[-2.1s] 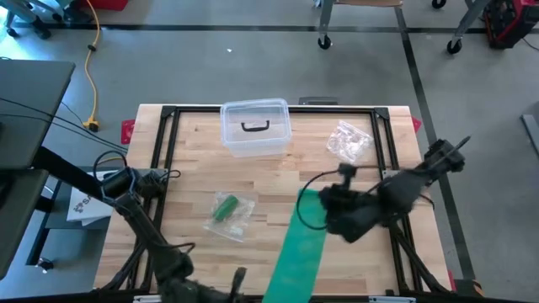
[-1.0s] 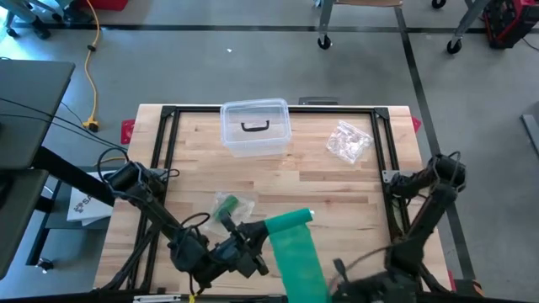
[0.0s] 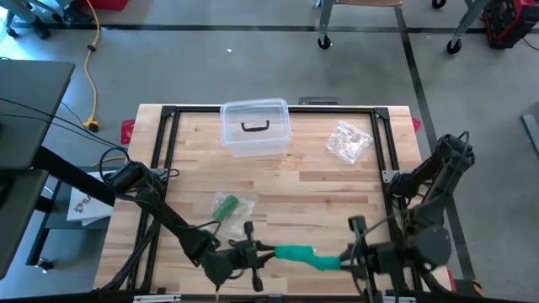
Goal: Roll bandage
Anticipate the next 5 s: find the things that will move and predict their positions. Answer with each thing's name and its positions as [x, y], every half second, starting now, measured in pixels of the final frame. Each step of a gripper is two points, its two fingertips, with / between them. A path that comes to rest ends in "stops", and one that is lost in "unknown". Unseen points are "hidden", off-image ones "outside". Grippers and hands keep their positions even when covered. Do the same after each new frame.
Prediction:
green bandage roll: [304, 256] [304, 254] [305, 253] [305, 252] [299, 253] [293, 252] [287, 247] [282, 241] [282, 241] [291, 248] [299, 254]
robot's left gripper: [282, 250]/[282, 250] [279, 273]/[279, 274] [278, 232]/[278, 232] [278, 254]/[278, 254] [262, 245]/[262, 245] [261, 224]/[261, 224] [253, 228]/[254, 229] [249, 233]/[249, 233] [247, 226]/[247, 226] [255, 212]/[255, 212] [274, 251]/[274, 251]
robot's right gripper: [326, 268]/[326, 268] [309, 237]/[309, 237] outside [337, 244]/[337, 244] [331, 251]/[331, 251] outside [326, 287]/[326, 287] [319, 262]/[319, 262] [323, 275]/[323, 275] outside [329, 256]/[329, 256]

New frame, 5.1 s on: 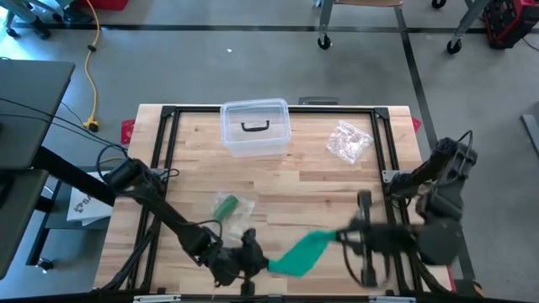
green bandage roll: [301, 256] [296, 259] [292, 263] [289, 267] [286, 271] [281, 273] [279, 278] [281, 285] [284, 291] [286, 286] [285, 282]
robot's left gripper: [274, 264]/[274, 264] outside [276, 299]/[276, 299] [280, 248]/[280, 248] [272, 292]/[272, 292] outside outside outside outside outside [271, 301]/[271, 301]
robot's right gripper: [323, 237]/[323, 237] [313, 180]/[313, 180] [296, 221]/[296, 221] [291, 270]/[291, 270] [286, 241]/[286, 238] [279, 234]/[282, 222] [276, 263]/[272, 251] [287, 279]/[279, 267] [288, 280]/[278, 265] [299, 269]/[297, 266] [297, 268]/[289, 251]

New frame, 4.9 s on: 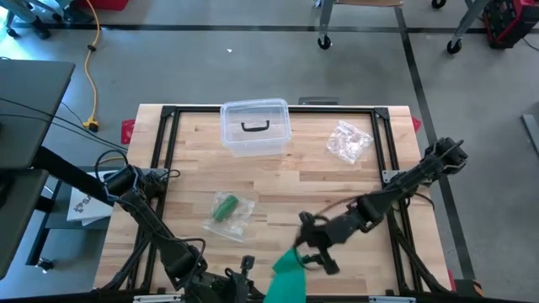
green bandage roll: [287, 284] [279, 275] [283, 289] [280, 291] [287, 290] [298, 256] [302, 238] [301, 236] [297, 232] [285, 215] [281, 210]
robot's left gripper: outside [270, 296]/[270, 297] [269, 295]/[269, 296] [270, 295]/[270, 295] [276, 284]/[276, 284] [291, 250]/[291, 250] [293, 233]/[293, 234] [293, 232]/[293, 232] [291, 229]/[291, 229] [273, 207]/[274, 208] [276, 212]/[276, 212]
robot's right gripper: [298, 263]/[292, 250] [280, 247]/[275, 231] [306, 275]/[294, 261] [315, 255]/[310, 245] [324, 251]/[319, 234] [330, 291]/[324, 274] [307, 260]/[306, 253] [304, 246]/[303, 242] [303, 239]/[302, 236] [321, 267]/[321, 267] [329, 279]/[329, 279]

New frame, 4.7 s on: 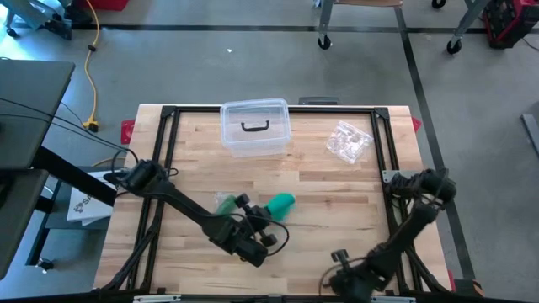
green bandage roll: [279, 206] [282, 213] [290, 245] [294, 266] [295, 269] [295, 270] [298, 272] [303, 284] [306, 297] stops
robot's left gripper: [272, 206]/[272, 206] [284, 221]/[284, 221] [290, 246]/[290, 247] [284, 264]/[284, 265] [284, 266]/[284, 266] [285, 266]/[285, 267] [278, 260]/[280, 271] [272, 267]/[273, 278] [287, 294]/outside [293, 300]/outside [298, 293]/outside
robot's right gripper: [335, 283]/[335, 283] [326, 271]/[326, 270] [333, 278]/[331, 265] [317, 279]/[315, 264] [310, 280]/[308, 263] [307, 274]/[306, 268] [313, 276]/[313, 274] [319, 284]/[319, 282] [324, 301]/[323, 301] stops

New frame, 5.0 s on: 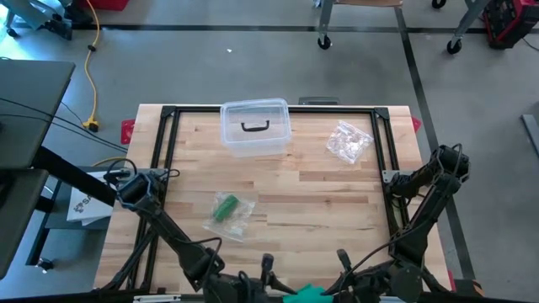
green bandage roll: [307, 296] [309, 291] [297, 266] [300, 254] [292, 230] [284, 229] [277, 232] [275, 232] [276, 235] [278, 238] [284, 241]
robot's left gripper: [298, 293]/outside [300, 289]/[300, 293] [293, 253]/[293, 254] [300, 249]/[300, 249] [290, 208]/[290, 208] [269, 208]/[269, 208] [259, 211]/[259, 211] [259, 211]/[259, 211] [259, 211]/[259, 211] [258, 211]/[258, 211] [249, 205]/[249, 206]
robot's right gripper: [323, 300]/[322, 299] [319, 291]/[319, 289] [323, 265]/[323, 249] [349, 283]/[347, 267] [331, 294]/[327, 279] [309, 285]/[305, 271] [296, 265]/[293, 253] [289, 259]/[288, 255] [288, 262]/[285, 254] [292, 271]/[292, 270] [317, 292]/[317, 291]

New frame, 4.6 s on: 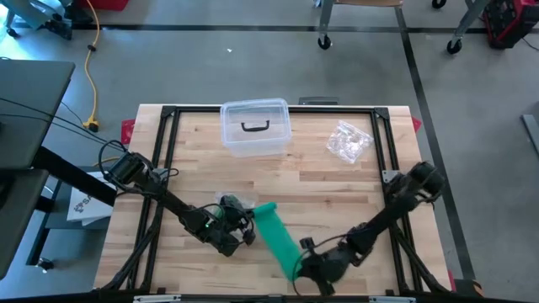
green bandage roll: [278, 239] [286, 242] [293, 245] [299, 250] [299, 257] [286, 260] [277, 263] [282, 268] [281, 278] [273, 281] [272, 284]
robot's left gripper: [256, 210]/[257, 210] [248, 205]/[248, 205] [244, 204]/[244, 205] [261, 221]/[261, 222] [275, 257]/[275, 258] [264, 300]/[264, 301] [260, 247]/[261, 248] [271, 240]/[271, 241] [266, 291]/[266, 292] outside [261, 260]/[262, 262]
robot's right gripper: [296, 276]/[296, 276] [321, 292]/[321, 292] [345, 301]/[345, 301] outside [331, 242]/[331, 242] [314, 209]/[314, 209] [285, 274]/[285, 274] [296, 300]/[296, 300] [290, 249]/[290, 249] [286, 232]/[286, 232] [281, 289]/[281, 289]

